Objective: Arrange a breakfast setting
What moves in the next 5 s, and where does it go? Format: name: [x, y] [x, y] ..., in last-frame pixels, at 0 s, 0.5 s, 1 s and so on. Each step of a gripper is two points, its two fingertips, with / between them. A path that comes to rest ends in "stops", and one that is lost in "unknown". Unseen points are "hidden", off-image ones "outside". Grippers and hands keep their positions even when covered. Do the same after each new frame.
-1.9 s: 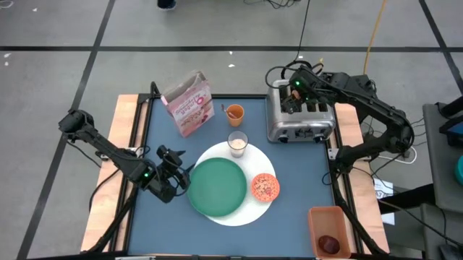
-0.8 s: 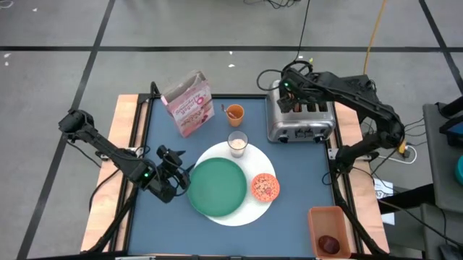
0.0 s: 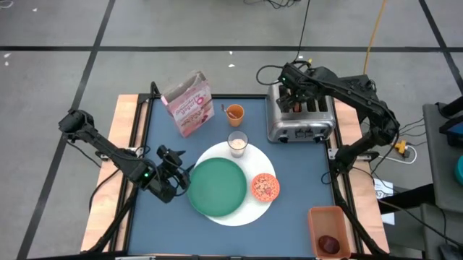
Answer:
brown bagel half: [296, 102] [296, 102] [296, 102] [297, 100] [299, 90] [286, 90] [261, 108] [238, 144] [218, 173] [209, 179] [206, 179]
robot's right gripper: [290, 101]/[299, 96] [292, 100]/[297, 97] [293, 99]/[296, 98] [294, 97]/[296, 96] [299, 88]/[302, 86] [289, 87]/[291, 86] [266, 108]/[267, 106] [238, 155]/[238, 152] [221, 174]/[221, 171] [212, 180]/[211, 177] [209, 180]/[208, 177]

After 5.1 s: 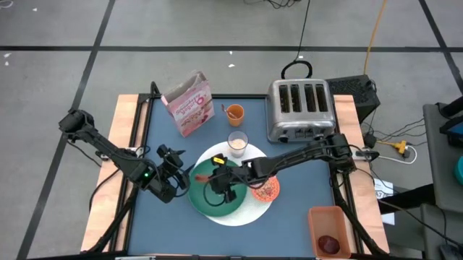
robot's left gripper: [186, 151]/[195, 164] [186, 151]/[195, 164] [186, 151]/[195, 164] [186, 151]/[195, 164] [186, 151]/[195, 164] [186, 151]/[195, 164] [197, 161]/[203, 176] [200, 162]/[205, 178] [200, 162]/[205, 178] [200, 162]/[205, 178] [198, 169]/[202, 185]
robot's right gripper: [209, 180]/[208, 177] [208, 182]/[207, 179] [208, 184]/[207, 181] [210, 191]/[207, 185] [210, 192]/[207, 183] [234, 197]/[230, 186] [272, 201]/[272, 190] [299, 219]/[301, 208] [302, 236]/[306, 222] [307, 246]/[311, 224] [324, 245]/[330, 223]

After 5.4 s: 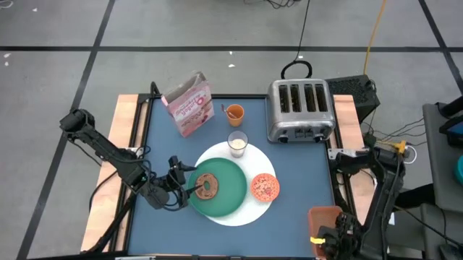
robot's right gripper: [331, 249]/[337, 227] [327, 246]/[331, 225] [326, 250]/[329, 228] [323, 250]/[327, 229] [325, 250]/[330, 229] stops

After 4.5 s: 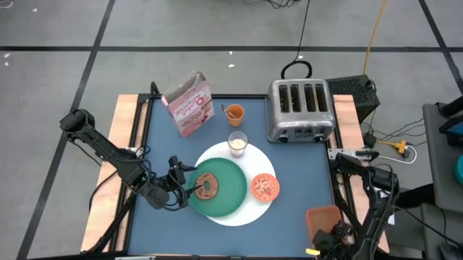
dark red plum: hidden hidden hidden hidden hidden hidden hidden [251, 194] [232, 197] [232, 184] [231, 171]
robot's right gripper: [324, 245]/[332, 231] [325, 244]/[332, 231] [326, 244]/[332, 232] [325, 241]/[330, 228] [326, 239]/[331, 226] [319, 229]/[325, 216] [285, 212]/[289, 198] [249, 201]/[251, 185] [231, 203]/[231, 187] [235, 193]/[233, 179] [232, 177]/[230, 164]

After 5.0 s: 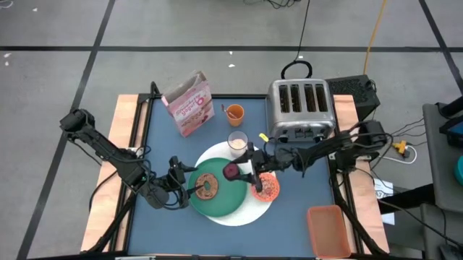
dark red plum: [231, 171] [228, 181] [229, 182] [230, 183] [230, 183] [230, 183] [232, 181] [238, 182] stops
robot's right gripper: [232, 177]/[230, 164] [228, 185]/[226, 172] [228, 186]/[227, 175] [229, 187]/[227, 175] [229, 188]/[227, 175] [229, 188]/[227, 175] [229, 189]/[227, 173] [229, 190]/[227, 173] [228, 187]/[225, 170] [231, 182]/[227, 163] [218, 167]/[219, 149]

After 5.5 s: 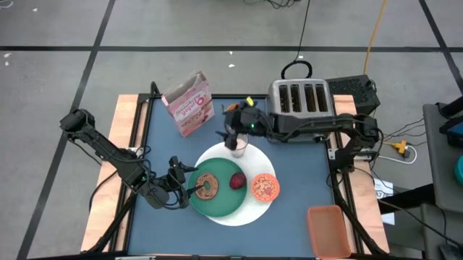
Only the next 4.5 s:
robot's right gripper: [216, 131]/[223, 114] [226, 114]/[235, 100] [225, 119]/[232, 105] [222, 115]/[229, 101] [221, 116]/[227, 102] [221, 117]/[228, 103] [222, 112]/[228, 97] stops

